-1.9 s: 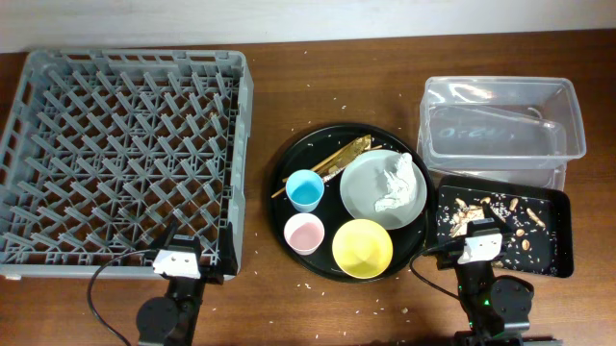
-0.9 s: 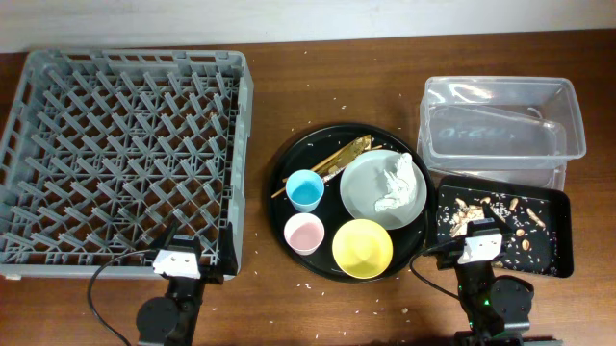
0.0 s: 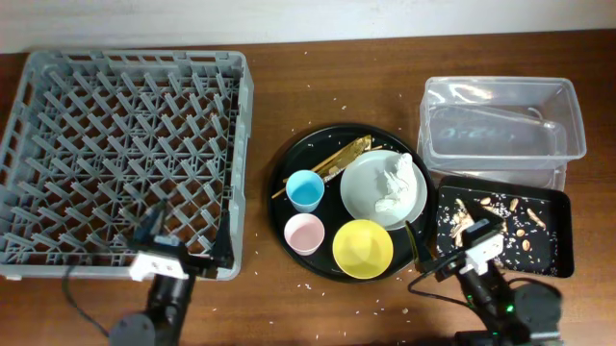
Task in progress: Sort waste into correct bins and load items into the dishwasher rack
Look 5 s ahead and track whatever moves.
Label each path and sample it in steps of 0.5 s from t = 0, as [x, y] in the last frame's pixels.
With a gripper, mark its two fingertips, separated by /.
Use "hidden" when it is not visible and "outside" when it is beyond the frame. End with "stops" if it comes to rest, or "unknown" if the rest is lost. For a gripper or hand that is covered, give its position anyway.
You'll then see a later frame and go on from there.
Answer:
crumpled white napkin: [398, 184] [398, 184] [396, 188] [421, 167] [446, 146] [456, 137] [456, 137] [456, 137] hidden [456, 137] [456, 137]
gold foil wrapper: [344, 159] [344, 159] [344, 159] [344, 159] [344, 159] [344, 157] [341, 156] [341, 158] [340, 161] [340, 162] [301, 170]
robot's left gripper: [168, 200]/[225, 211] [216, 146]/[262, 155] [231, 148]/[273, 158] [233, 147]/[275, 158] [233, 149]/[275, 159] [234, 150]/[276, 161] [237, 152]/[278, 163] stops
robot's right gripper: [409, 220]/[458, 194] [387, 166]/[423, 160] [395, 200]/[404, 201] [463, 120]/[492, 131] [354, 130]/[388, 136] [354, 138]/[375, 143] [393, 82]/[393, 82] [344, 144]/[367, 147] [377, 113]/[377, 113] [346, 142]/[372, 146] [350, 128]/[357, 128]

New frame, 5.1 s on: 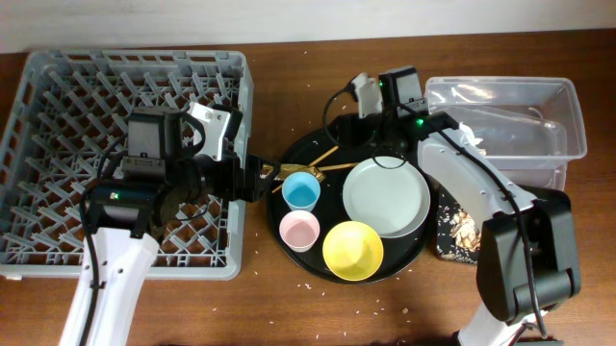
blue cup: [301, 191] [308, 188] [314, 185] [307, 179] [297, 171] [281, 161] [219, 164] [120, 206] [129, 213] stops
pink cup: [299, 231] [299, 231] [299, 231] [299, 231] [299, 231] [299, 231] [299, 231] [299, 231] [299, 231] [307, 203] [311, 163]
robot's left gripper: [237, 155]/[278, 166] [211, 158]/[257, 156] [195, 139]/[210, 135] [263, 159]/[261, 171] [284, 171]/[282, 181] [283, 159]/[282, 171] [136, 183]/[160, 166] [103, 216]/[122, 192] [133, 160]/[174, 142] [179, 147]/[215, 143] [282, 153]/[284, 178]
robot's right gripper: [327, 132]/[343, 129] [314, 163]/[333, 159] [325, 188]/[325, 188] [307, 152]/[307, 151] [299, 147]/[299, 147] [298, 151]/[298, 140] [346, 147]/[365, 146] [347, 154]/[369, 152] [307, 203]/[330, 195] [320, 200]/[320, 199] [313, 152]/[313, 151]

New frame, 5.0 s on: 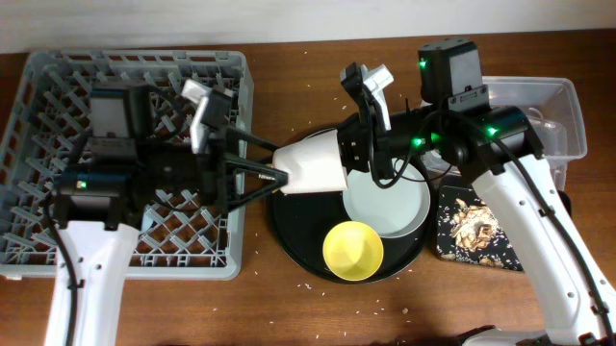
pink cup: [311, 163] [321, 163] [89, 179] [69, 205] [71, 212] hidden hidden hidden hidden hidden hidden
gold foil wrapper: [288, 173] [288, 173] [288, 173] [288, 173] [288, 173] [288, 173] [285, 156] hidden hidden [510, 130] [510, 130]
robot's left gripper: [282, 153]/[284, 178] [308, 158]/[314, 178] [75, 194]/[102, 172] [46, 222]/[67, 196] [82, 148]/[127, 125] [163, 128]/[215, 133] stops
robot's right gripper: [313, 152]/[313, 151] [317, 164]/[317, 135] [348, 149]/[373, 133] [341, 162]/[368, 145] [348, 166]/[383, 156] [303, 172]/[337, 159] [307, 175]/[310, 169] [417, 101]/[417, 101] [463, 112]/[483, 128] [351, 173]/[376, 165] [348, 182]/[390, 158]

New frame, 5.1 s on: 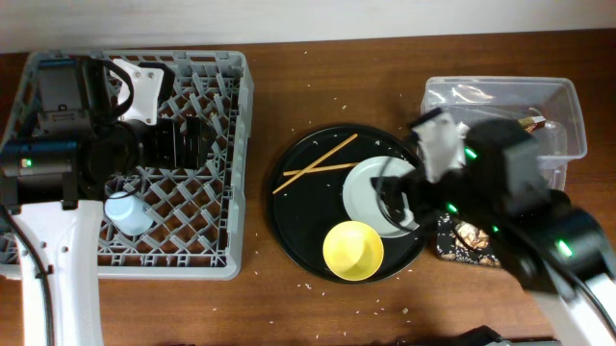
wooden chopstick: [315, 164] [315, 164] [315, 164] [315, 164] [315, 164] [315, 164] [269, 134] [232, 156] [223, 166] stops
robot's left gripper: [163, 129]/[215, 134] [162, 129]/[215, 133] [162, 129]/[215, 134] [183, 111]/[232, 118] [293, 144]/[326, 158] [321, 152]/[330, 157] [306, 140]/[306, 140] [229, 135]/[234, 135] [291, 136]/[304, 141] [317, 178]/[321, 182] [318, 155]/[332, 169]
robot's right gripper: [368, 182]/[414, 156] [410, 228]/[459, 209] [404, 221]/[452, 204] stops

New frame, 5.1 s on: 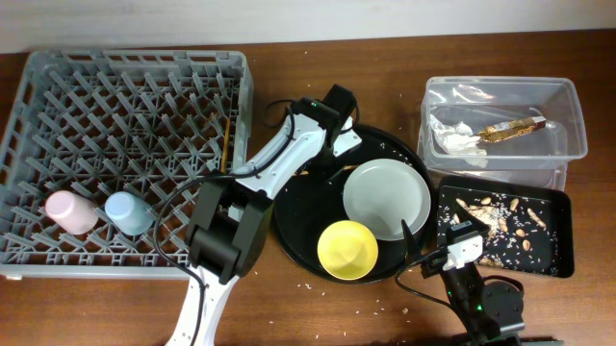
yellow bowl: [347, 250] [352, 250] [359, 250] [359, 250] [359, 250] [359, 250] [359, 250] [345, 241] [274, 195] [202, 149] [160, 127]
wooden chopstick: [333, 169] [318, 162] [279, 145] [206, 125] [217, 151] [223, 167] hidden hidden hidden hidden [223, 167]
robot's left gripper: [317, 163]/[330, 178] [316, 180]/[316, 180] [281, 150]/[281, 150] [204, 125]/[204, 125] [229, 165]/[233, 165] [241, 141]/[276, 137] [299, 159]/[299, 159] [307, 183]/[329, 189] [332, 240]/[346, 250] [237, 146]/[237, 146] [153, 146]/[153, 146]

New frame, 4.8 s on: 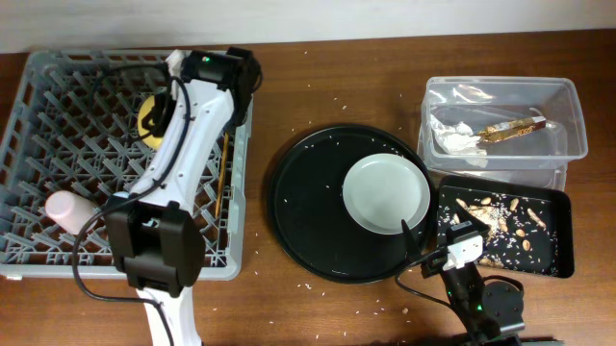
yellow bowl: [160, 122] [160, 135] [188, 141] [197, 152] [211, 183] stops
pale grey plate: [386, 193] [386, 193] [386, 193] [386, 193] [386, 193] [384, 196] [382, 200] [302, 176] [176, 111] [165, 129] [163, 133]
robot's left gripper: [151, 127]/[151, 127] [148, 148]/[148, 148] [176, 148]/[176, 148] [177, 165]/[205, 166] [307, 163]/[337, 172] [349, 217]/[355, 220] [325, 180]/[343, 184] [317, 178]/[317, 178] [108, 106]/[108, 106] [97, 130]/[153, 129] [120, 161]/[185, 148]

